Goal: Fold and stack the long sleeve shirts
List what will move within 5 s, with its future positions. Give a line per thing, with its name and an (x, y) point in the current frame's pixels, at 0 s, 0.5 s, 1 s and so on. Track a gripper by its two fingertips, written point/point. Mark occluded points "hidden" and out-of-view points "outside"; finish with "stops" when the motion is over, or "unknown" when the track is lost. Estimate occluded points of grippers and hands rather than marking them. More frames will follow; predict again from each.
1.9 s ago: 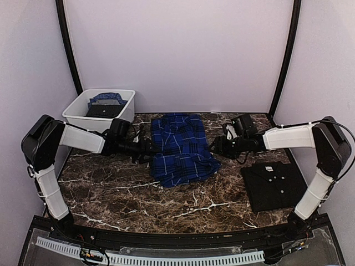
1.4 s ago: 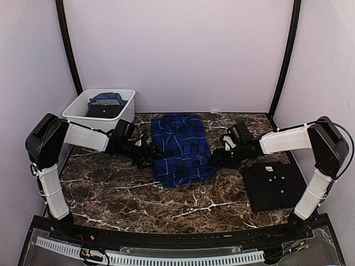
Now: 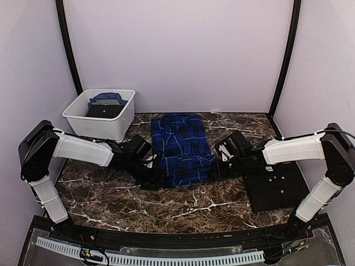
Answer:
robot's left gripper: (159, 189)/(170, 186) (166, 183)/(168, 182) (170, 165)/(171, 164) (164, 139)/(167, 137) (152, 132)/(162, 125) (152, 137)/(160, 132) (152, 140)/(161, 135) (154, 140)/(161, 136) (157, 142)/(166, 140) (158, 145)/(165, 145) (161, 142)/(162, 142)
robot's right gripper: (208, 175)/(219, 175) (207, 175)/(211, 175) (205, 162)/(205, 162) (196, 139)/(203, 140) (196, 130)/(209, 131) (182, 146)/(193, 147) (180, 153)/(188, 155) (181, 146)/(183, 146) (178, 149)/(180, 149) (180, 150)/(183, 150) (182, 148)/(182, 148)

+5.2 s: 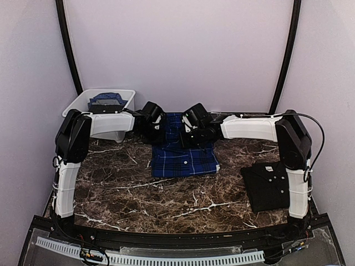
robot's left gripper: (161, 142)/(162, 142) (155, 138)/(157, 137) (153, 145)/(160, 143) (154, 144)/(162, 141) (156, 142)/(164, 140) (158, 142)/(162, 140) (157, 141)/(157, 141) (154, 136)/(156, 136) (146, 129)/(155, 127) (165, 142)/(168, 141) (162, 146)/(168, 144)
robot's right gripper: (181, 144)/(181, 144) (178, 136)/(179, 136) (176, 137)/(181, 136) (196, 126)/(207, 126) (203, 142)/(212, 144) (202, 141)/(207, 142) (201, 139)/(202, 139) (196, 132)/(202, 132) (204, 127)/(215, 126) (186, 135)/(194, 133) (186, 139)/(197, 137)

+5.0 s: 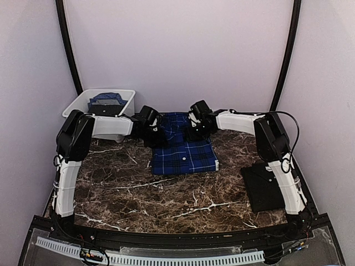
blue plaid shirt: (181, 145) (181, 145) (181, 146) (181, 146) (183, 148) (185, 149) (185, 149) (185, 149) (186, 150) (185, 154) (184, 159)
robot's left gripper: (163, 145)/(168, 144) (162, 140)/(169, 138) (158, 167)/(163, 166) (157, 165)/(162, 164) (153, 181)/(157, 180) (148, 176)/(154, 175) (153, 179)/(158, 177) (155, 183)/(160, 182) (157, 183)/(158, 182) (153, 187)/(153, 187) (145, 188)/(146, 188)
robot's right gripper: (185, 139)/(196, 137) (193, 124)/(201, 123) (198, 141)/(206, 140) (201, 144)/(207, 143) (208, 171)/(212, 170) (216, 172)/(223, 172) (220, 172)/(224, 172) (219, 172)/(222, 172) (219, 175)/(219, 175) (220, 183)/(220, 183) (220, 188)/(220, 188)

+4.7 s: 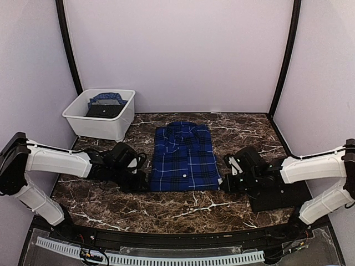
blue plaid shirt: (184, 158) (185, 159) (186, 160) (189, 157) (194, 155) (195, 155) (199, 156) (203, 159) stops
robot's left gripper: (148, 189)/(149, 189) (145, 167)/(145, 167) (161, 146)/(161, 146) (164, 136)/(164, 136) (159, 136)/(169, 133) (156, 152)/(162, 151) (167, 166)/(171, 166) (173, 161)/(178, 160) (182, 143)/(187, 143) (181, 144)/(186, 143) (171, 144)/(180, 142)
robot's right gripper: (220, 187)/(220, 187) (215, 153)/(215, 153) (214, 150)/(215, 150) (217, 138)/(217, 138) (226, 146)/(228, 146) (214, 132)/(219, 133) (220, 143)/(224, 144) (222, 138)/(226, 139) (219, 147)/(223, 147) (225, 161)/(229, 162) (226, 151)/(233, 152)

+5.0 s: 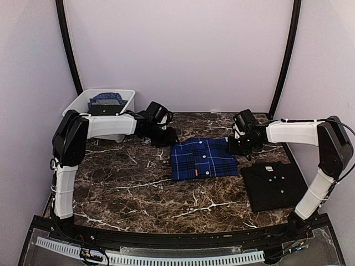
blue plaid shirt: (203, 159) (203, 159) (203, 159) (200, 160) (185, 160) (168, 159) (160, 152) (149, 141) (147, 140) (151, 142) (168, 153)
robot's left gripper: (170, 145)/(179, 143) (165, 161)/(175, 157) (170, 167)/(179, 162) (176, 168)/(177, 167) (156, 162)/(157, 162) (140, 158)/(141, 158) (139, 145)/(139, 145) (148, 119)/(148, 119) (152, 122)/(152, 122) (153, 124)/(154, 124) (207, 151)/(219, 151)
robot's right gripper: (226, 151)/(233, 152) (229, 154)/(235, 155) (229, 159)/(233, 159) (227, 160)/(232, 161) (216, 166)/(223, 167) (198, 159)/(201, 159) (188, 163)/(189, 163) (155, 165)/(156, 165) (150, 162)/(153, 163) (166, 150)/(170, 152) (213, 117)/(221, 122)

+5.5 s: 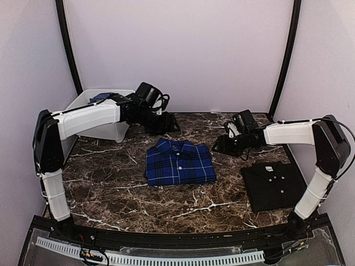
blue plaid shirt: (180, 163) (180, 163) (180, 163) (178, 158) (179, 163) (180, 167) (171, 170) (159, 172) (147, 174) (146, 175) (146, 177)
robot's left gripper: (167, 134)/(181, 131) (142, 160)/(155, 155) (149, 168)/(159, 163) (159, 158)/(160, 158) (146, 167)/(158, 163) (154, 160)/(160, 158) (182, 172)/(189, 171) (168, 175)/(174, 174) (148, 179)/(154, 179) (154, 177)/(160, 177) (153, 171)/(159, 171)
robot's right gripper: (212, 149)/(222, 152) (204, 158)/(216, 159) (201, 161)/(212, 162) (199, 160)/(200, 160) (204, 167)/(213, 168) (206, 158)/(216, 158) (215, 151)/(227, 152) (225, 156)/(239, 157) (233, 165)/(246, 166) (238, 170)/(247, 170) (241, 170)/(244, 170)

